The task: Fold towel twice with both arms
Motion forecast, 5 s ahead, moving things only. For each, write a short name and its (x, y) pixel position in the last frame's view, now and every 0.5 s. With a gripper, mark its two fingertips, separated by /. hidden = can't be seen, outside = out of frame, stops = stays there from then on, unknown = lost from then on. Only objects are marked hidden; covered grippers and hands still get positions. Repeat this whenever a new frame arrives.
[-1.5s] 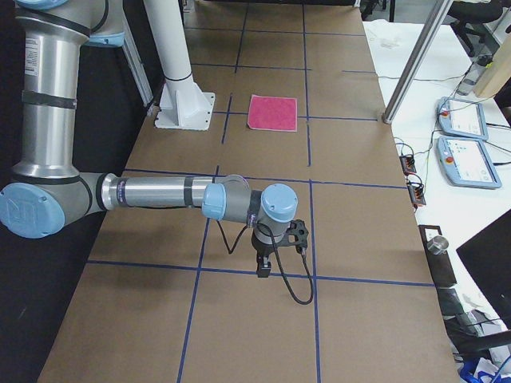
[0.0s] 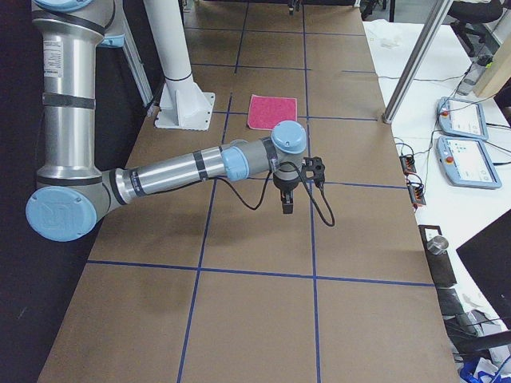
robot's left gripper: (296, 13)/(291, 16) (282, 39)/(280, 45) (264, 65)/(264, 72) (249, 80)/(251, 86) (251, 90)/(253, 95) (252, 93)/(254, 98) (252, 95)/(254, 99) stops
robot's right gripper: (284, 188)/(287, 212) (277, 155)/(275, 175) (268, 129)/(261, 146) (258, 118)/(249, 131) (257, 111)/(248, 122) (255, 113)/(246, 122) (254, 114)/(245, 123) (253, 114)/(244, 124) (252, 117)/(243, 126) (252, 122)/(244, 128) (252, 124)/(246, 129)

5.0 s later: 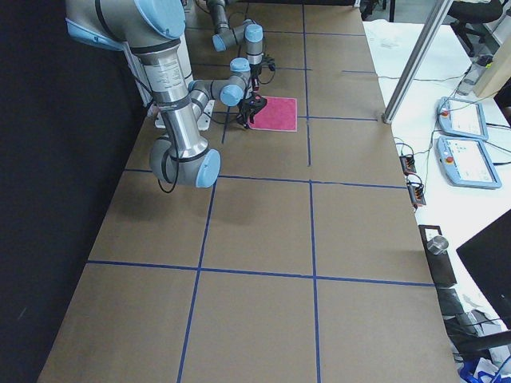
robot's left gripper: (254, 97)/(254, 97) (254, 97)/(254, 97) (252, 93)/(252, 93) (246, 80)/(246, 80) (255, 85)/(255, 86) (268, 89)/(268, 89) (276, 90)/(276, 91) (281, 85)/(283, 91) (271, 81)/(274, 90) (263, 88)/(266, 96) (263, 92)/(266, 99)
robot's right gripper: (252, 124)/(246, 129) (251, 125)/(248, 127) (249, 115)/(249, 115) (245, 107)/(245, 107) (251, 118)/(251, 118) (266, 120)/(266, 120) (273, 123)/(273, 123) (286, 120)/(281, 126) (294, 117)/(287, 130) (298, 127)/(294, 142) (294, 129)/(292, 145)

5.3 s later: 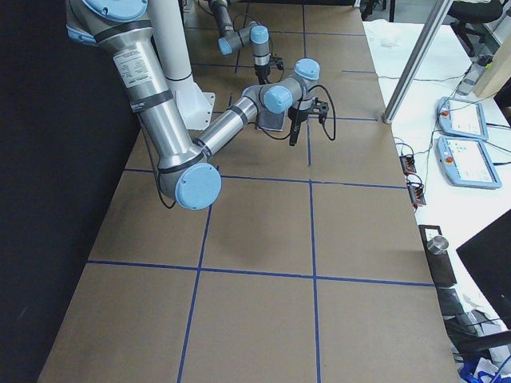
pink and grey towel: (271, 114) (271, 114) (271, 114) (272, 115) (272, 116) (273, 118) (273, 120) hidden hidden hidden (274, 124)
robot's left gripper: (263, 93)/(266, 100) (262, 96)/(264, 100) (263, 99)/(263, 99) (265, 100)/(265, 100) (271, 113)/(271, 113) (269, 124)/(269, 124) (265, 125)/(266, 129) (273, 108)/(272, 119) (293, 72)/(289, 82) (306, 36)/(300, 44) (299, 6)/(294, 12)
robot's right gripper: (294, 129)/(292, 145) (294, 129)/(292, 145) (294, 130)/(291, 146) (292, 132)/(290, 148) (288, 138)/(286, 154) (288, 142)/(286, 159) (288, 143)/(286, 159) (290, 144)/(289, 161) (291, 168)/(295, 187) (271, 207)/(277, 230) (248, 231)/(253, 257)

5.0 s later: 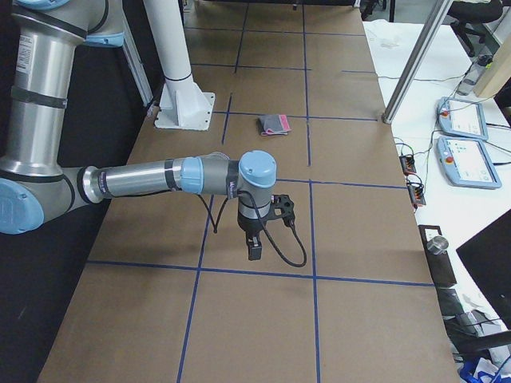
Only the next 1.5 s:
robot's left gripper: (299, 6)/(294, 12) outside/(284, 4) stops

